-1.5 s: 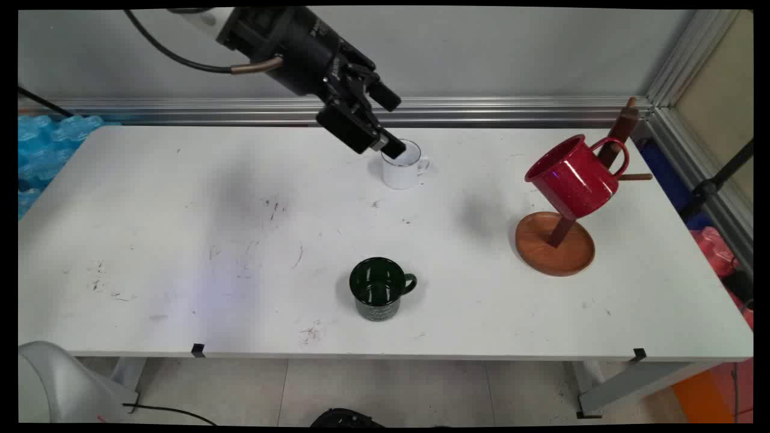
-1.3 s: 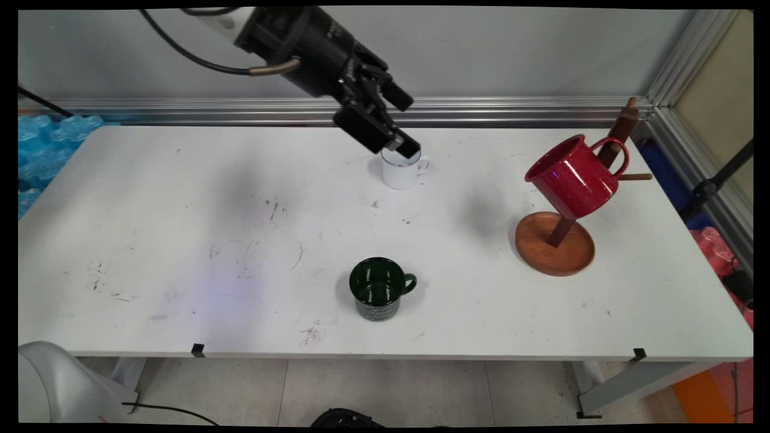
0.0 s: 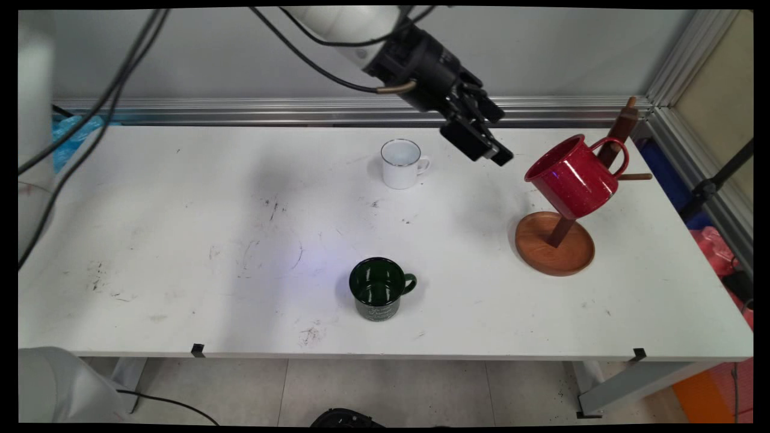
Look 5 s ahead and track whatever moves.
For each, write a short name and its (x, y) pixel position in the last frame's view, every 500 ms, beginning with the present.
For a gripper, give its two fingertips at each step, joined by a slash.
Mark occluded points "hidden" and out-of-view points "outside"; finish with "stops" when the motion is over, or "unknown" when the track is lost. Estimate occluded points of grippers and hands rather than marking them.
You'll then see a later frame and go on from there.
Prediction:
red enamel mug: (576, 176) (576, 176) (576, 176) (577, 175) (581, 169) (585, 165) (592, 168) (597, 161) (567, 146) (507, 133) (449, 124)
black robot gripper: (508, 159)/(499, 117) (535, 172)/(527, 132) (562, 185)/(555, 148) (573, 192)/(566, 158) (582, 192)/(575, 170) (590, 192)/(584, 181) (595, 194)/(589, 184) (597, 190)/(591, 180) (567, 178)/(562, 167) (506, 166)/(503, 155) (450, 158)/(449, 147)

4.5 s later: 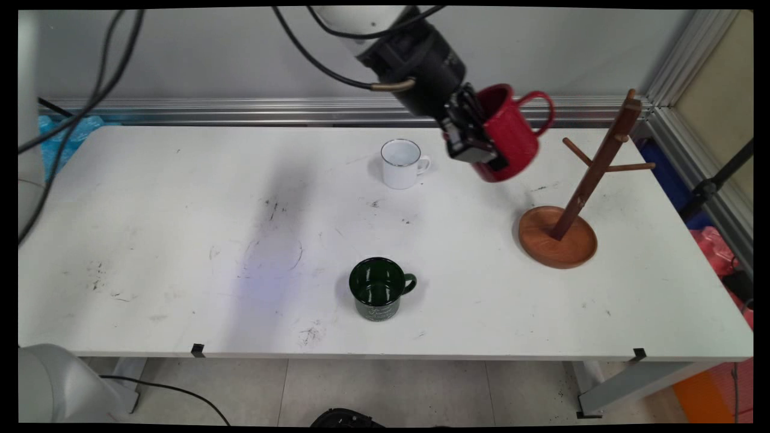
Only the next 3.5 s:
red enamel mug: (503, 132) (446, 125) (404, 126) (382, 148) (379, 178) (383, 192) (387, 205) (392, 217)
black robot gripper: (502, 165)/(499, 154) (447, 158)/(446, 147) (404, 158)/(404, 147) (379, 178)/(379, 167) (376, 209)/(377, 197) (380, 222)/(381, 210) (386, 234)/(387, 222) (392, 245)/(392, 233)

